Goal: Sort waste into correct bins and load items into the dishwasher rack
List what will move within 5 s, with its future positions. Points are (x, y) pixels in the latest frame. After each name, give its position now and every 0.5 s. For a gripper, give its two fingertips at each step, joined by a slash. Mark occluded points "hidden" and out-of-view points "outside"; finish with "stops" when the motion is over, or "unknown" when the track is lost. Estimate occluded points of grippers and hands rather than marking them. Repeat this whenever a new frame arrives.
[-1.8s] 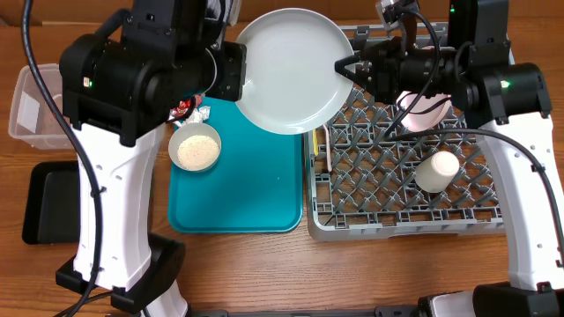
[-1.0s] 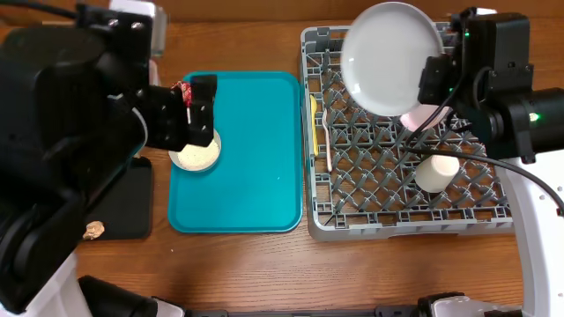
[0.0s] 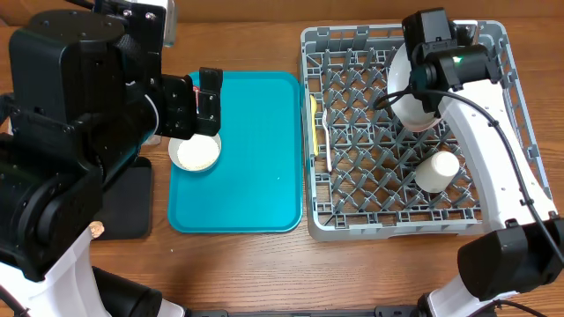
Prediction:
white plate: (414, 85) (412, 87) (403, 97) (400, 99) (401, 97) (402, 93) stops
robot's left gripper: (148, 66)/(221, 76) (148, 66)/(221, 76) (148, 66)/(221, 76) (148, 66)/(221, 77) (148, 66)/(221, 77) (148, 66)/(221, 77) (148, 66)/(221, 77) (148, 63)/(221, 73) (146, 65)/(219, 75) (194, 111)/(243, 116) (196, 123)/(223, 122)
robot's right gripper: (461, 84)/(461, 84) (452, 83)/(455, 83) (433, 87)/(444, 87) (424, 116)/(425, 116) (417, 135)/(417, 135) (419, 128)/(419, 128) (422, 133)/(422, 133) (457, 96)/(470, 101) (431, 95)/(483, 113) (412, 101)/(463, 119) (456, 124)/(512, 140)

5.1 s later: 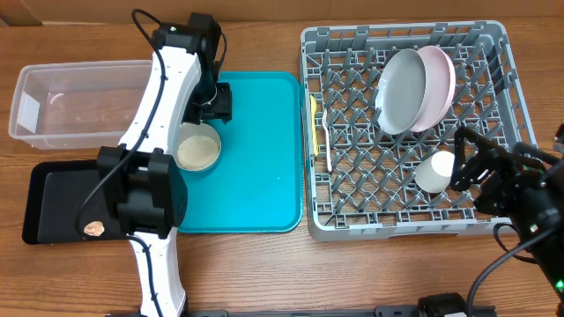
small white bowl: (195, 147) (195, 147) (190, 140) (135, 151) (117, 182) (113, 186) (110, 183) (106, 188) (103, 196) (154, 152) (214, 63)
white rice: (197, 152) (197, 152) (192, 144) (135, 156) (114, 194) (116, 208) (121, 215) stops
robot's left gripper: (201, 123)/(225, 122) (214, 146)/(225, 145) (218, 143)/(218, 143) (171, 133)/(172, 133) (125, 170)/(125, 170) (122, 192)/(122, 192) (117, 181)/(117, 181) (118, 181)/(118, 181) (106, 193)/(106, 192) (151, 167)/(151, 167) (223, 74)/(223, 74)
robot's right gripper: (457, 130)/(514, 146) (451, 131)/(507, 148) (450, 134)/(506, 151) (450, 132)/(506, 149) (450, 132)/(507, 149) (447, 129)/(503, 146) (438, 121)/(493, 139) (446, 129)/(502, 146) (452, 134)/(509, 151) stops

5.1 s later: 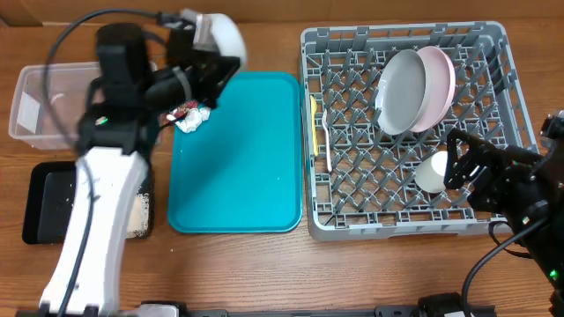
small white bowl: (226, 43) (330, 77) (328, 84) (327, 91) (326, 98) stops
robot's left gripper: (238, 61)/(239, 61) (336, 81)/(336, 81) (352, 93)/(352, 93) (340, 93)/(340, 93) (301, 84)/(303, 82) (262, 64)/(267, 58) (177, 98)/(222, 92) (183, 122)/(214, 121) (197, 136)/(197, 136) (120, 82)/(128, 80) (173, 67)/(207, 69)
robot's right gripper: (450, 132)/(506, 148) (448, 139)/(503, 155) (448, 140)/(503, 155) (448, 139)/(503, 155) (448, 136)/(504, 152) (448, 136)/(505, 151) (447, 131)/(503, 145) (442, 134)/(498, 148) (435, 133)/(490, 148) (437, 132)/(493, 148) (442, 121)/(499, 137)

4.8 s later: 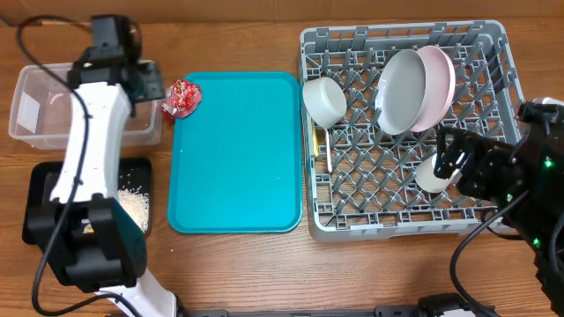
red foil wrapper: (182, 98) hidden hidden hidden hidden (133, 111) (138, 112) (140, 113) hidden (140, 113) (140, 113)
robot's left gripper: (125, 91)/(155, 86) (184, 78)/(215, 83) (178, 88)/(199, 92) (181, 66)/(181, 66) (120, 84)/(139, 82) (113, 67)/(170, 65) (115, 110)/(179, 115) (125, 103)/(186, 106) (140, 98)/(195, 98) (148, 97)/(199, 97) (148, 97)/(200, 97)
robot's right gripper: (440, 131)/(497, 147) (435, 121)/(491, 136) (422, 122)/(475, 135) (422, 123)/(475, 136) (417, 128)/(469, 140) (404, 123)/(456, 123) (398, 126)/(449, 122) (409, 111)/(468, 100) (380, 183)/(425, 172) stops

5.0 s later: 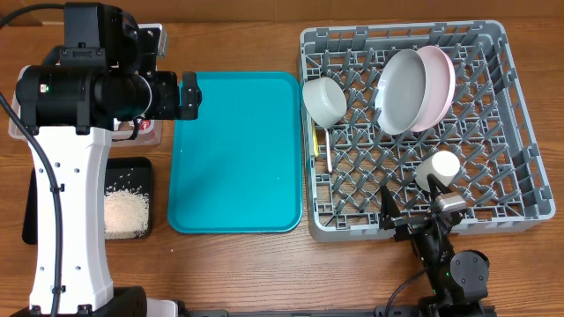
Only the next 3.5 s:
robot's left gripper: (148, 97)/(200, 97) (130, 65)/(193, 76) (115, 155)/(178, 163) (144, 181)/(196, 184) (156, 184)/(204, 189) stops

